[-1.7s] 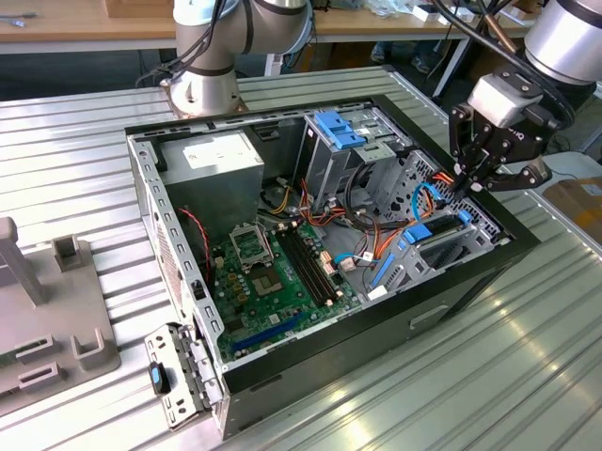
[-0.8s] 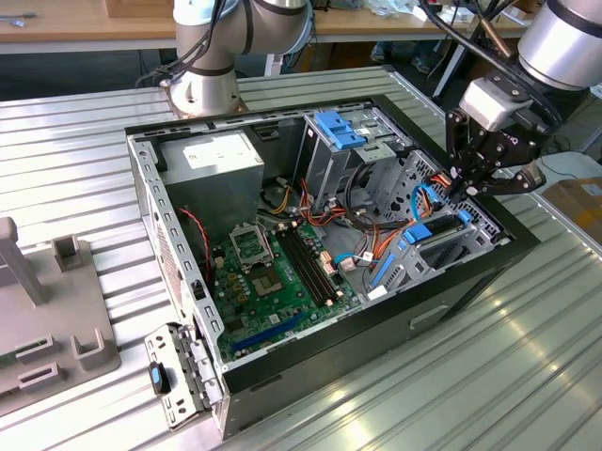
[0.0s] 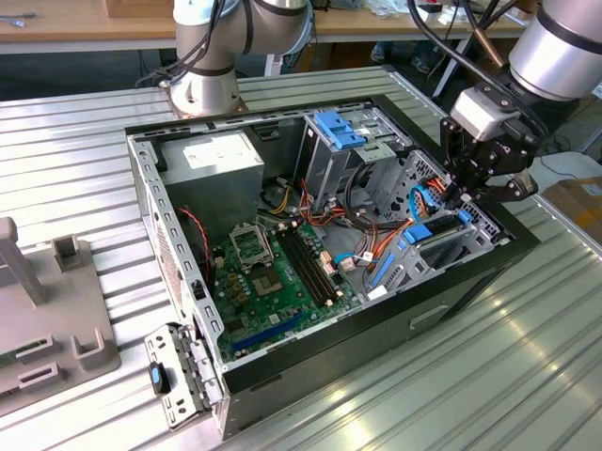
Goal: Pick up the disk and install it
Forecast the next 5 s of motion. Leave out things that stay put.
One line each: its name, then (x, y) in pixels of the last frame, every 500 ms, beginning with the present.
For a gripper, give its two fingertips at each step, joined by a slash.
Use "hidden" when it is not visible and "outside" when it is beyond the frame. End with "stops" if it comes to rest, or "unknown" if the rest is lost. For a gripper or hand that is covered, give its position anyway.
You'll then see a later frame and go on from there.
gripper: (450, 198)/(454, 202) (447, 203)/(451, 207) (446, 206)/(450, 210) stops

